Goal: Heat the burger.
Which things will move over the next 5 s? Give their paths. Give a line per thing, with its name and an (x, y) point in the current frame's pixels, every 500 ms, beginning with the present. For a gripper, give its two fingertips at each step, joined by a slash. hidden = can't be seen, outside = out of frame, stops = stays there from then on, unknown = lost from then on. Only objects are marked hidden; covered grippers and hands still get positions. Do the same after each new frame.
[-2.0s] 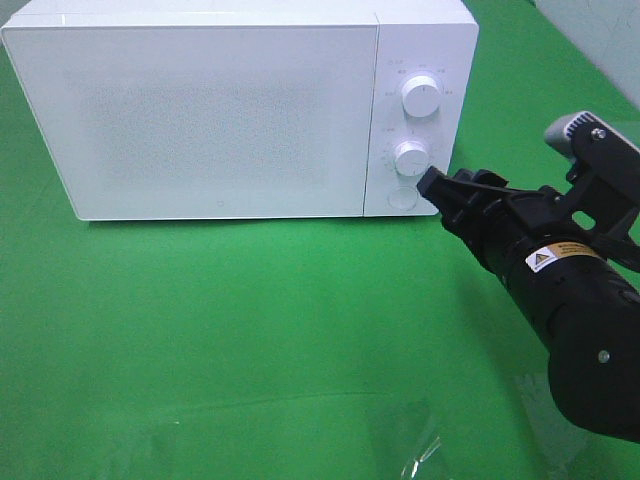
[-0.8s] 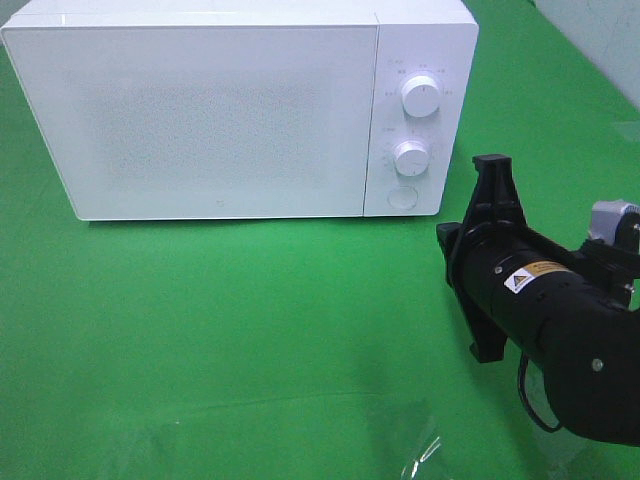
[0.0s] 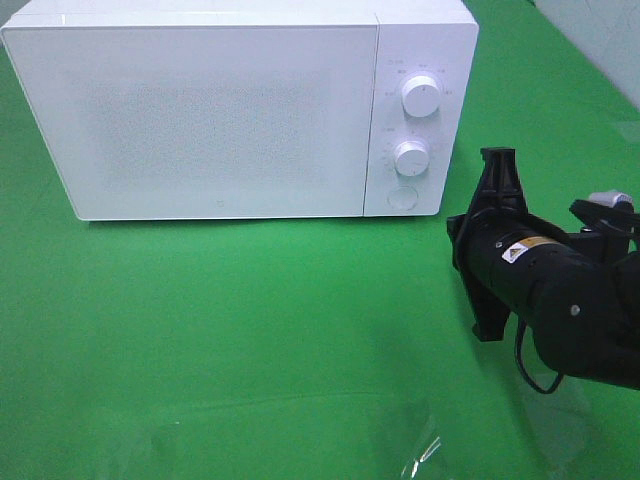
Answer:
white microwave door: (203, 122) (203, 122) (203, 122) (203, 122) (203, 122) (203, 122) (203, 122) (203, 122) (180, 172) (104, 218) (70, 232)
right gripper: (454, 222)/(456, 232) (417, 215)/(418, 224) (404, 206)/(405, 214) (403, 202)/(404, 209) (402, 197)/(403, 204) (402, 195)/(403, 202) stops

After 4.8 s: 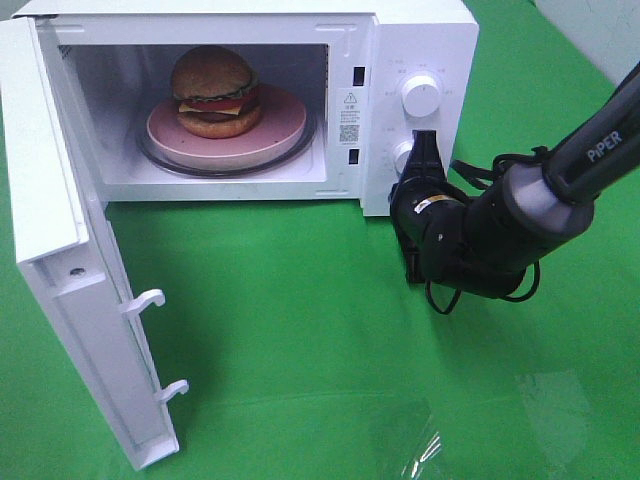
right gripper: (399, 192)/(400, 199) (394, 196)/(396, 204) (382, 228)/(375, 237) (409, 242)/(397, 250) (435, 256)/(419, 263) (429, 251)/(408, 258) (399, 233)/(374, 240) (361, 215)/(335, 226) (308, 196)/(287, 216) (273, 177)/(254, 206) (258, 166)/(240, 205)

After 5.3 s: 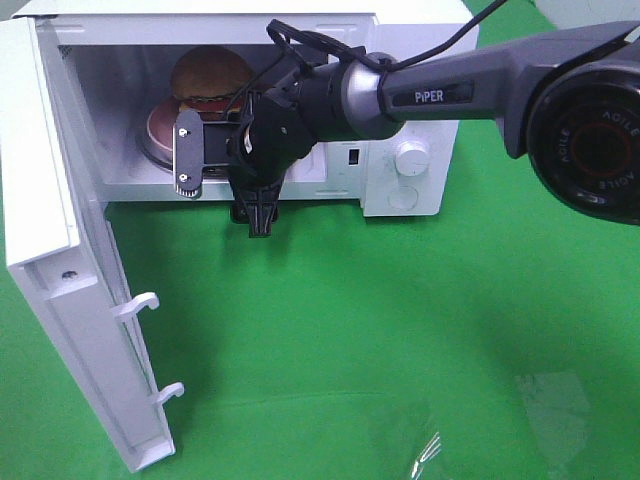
burger: (215, 92) (220, 94) (247, 97) (241, 103) (232, 111) (228, 118) (260, 128) (341, 137) (442, 144) (560, 154) (634, 161)
pink plate: (227, 126) (229, 129) (243, 133) (241, 140) (237, 152) (238, 162) (272, 178) (349, 195) (443, 209) (558, 222) (630, 229)
right gripper: (256, 162)/(238, 208) (254, 158)/(248, 174) (256, 161)/(251, 174) (258, 167)/(253, 180) (266, 176)/(262, 189) (278, 185)/(274, 198) (319, 199)/(315, 213) (406, 225)/(401, 241) (514, 256)/(505, 275) outside outside

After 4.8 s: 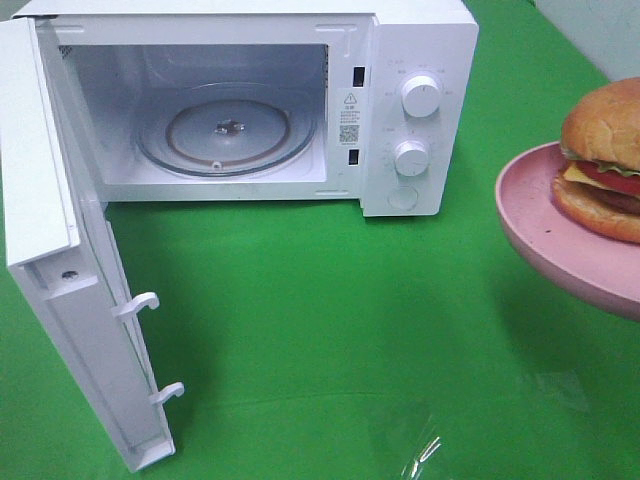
pink plate: (630, 229) hidden hidden hidden hidden hidden hidden hidden (638, 314) (638, 333) (638, 336)
right gripper: outside outside outside outside outside (638, 278)/(638, 294) (638, 278)/(638, 294) (636, 296)/(636, 312) (619, 316)/(615, 332) (606, 328)/(599, 343) (608, 311)/(581, 331)

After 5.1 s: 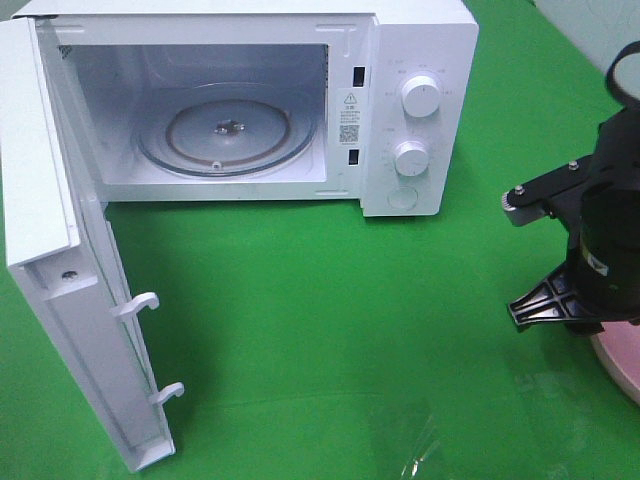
right gripper: (608, 308)/(578, 328) (610, 288)/(578, 306) (636, 295)/(597, 298) outside outside outside outside outside outside outside outside

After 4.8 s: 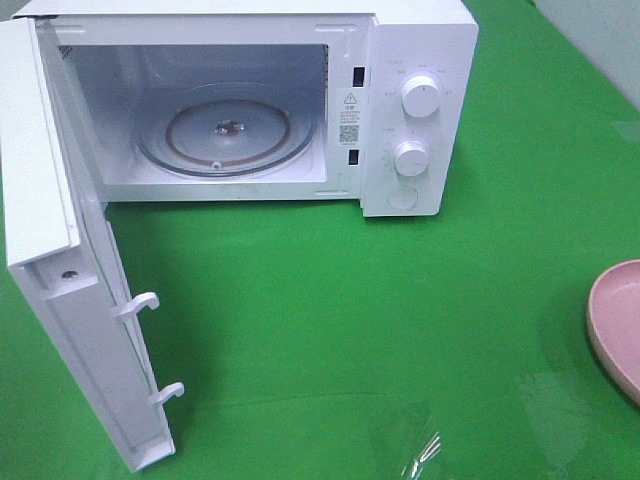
white microwave door: (68, 233) (68, 233) (68, 233) (68, 233) (118, 211) (162, 181) (179, 157) (196, 132) (203, 122) stops
left gripper: outside outside outside outside (101, 181)/(111, 234) (138, 168)/(151, 217) (200, 147)/(218, 188) (261, 126)/(285, 159) (278, 123)/(305, 150) (267, 218)/(285, 243) (144, 264)/(160, 312)

